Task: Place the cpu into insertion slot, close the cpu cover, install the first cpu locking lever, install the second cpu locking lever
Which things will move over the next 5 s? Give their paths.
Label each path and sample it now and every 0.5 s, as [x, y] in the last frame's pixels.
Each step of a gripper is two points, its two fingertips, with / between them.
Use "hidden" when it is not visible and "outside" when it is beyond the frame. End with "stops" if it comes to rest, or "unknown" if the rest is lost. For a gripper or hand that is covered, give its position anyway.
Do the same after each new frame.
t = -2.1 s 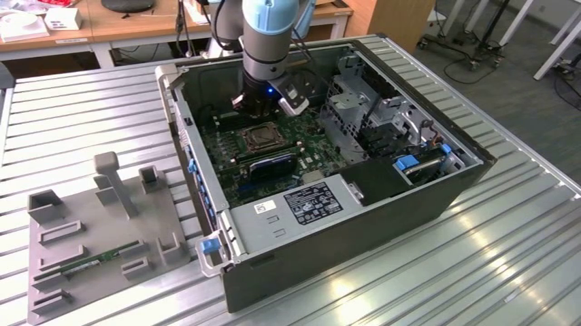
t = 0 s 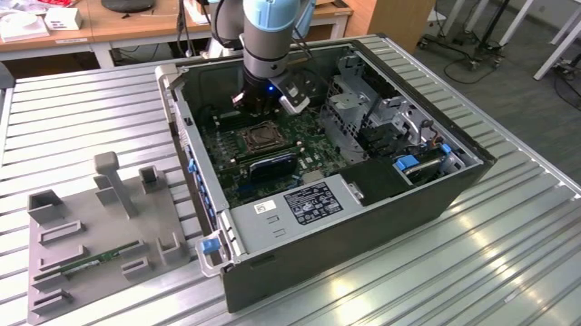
gripper: [259, 121]/[259, 121] [259, 120]/[259, 120] [259, 120]/[259, 120] [259, 120]/[259, 120] [259, 119]/[259, 119] [259, 117]/[259, 117] [257, 117]/[257, 117] [250, 119]/[250, 119] [246, 118]/[246, 118] stops

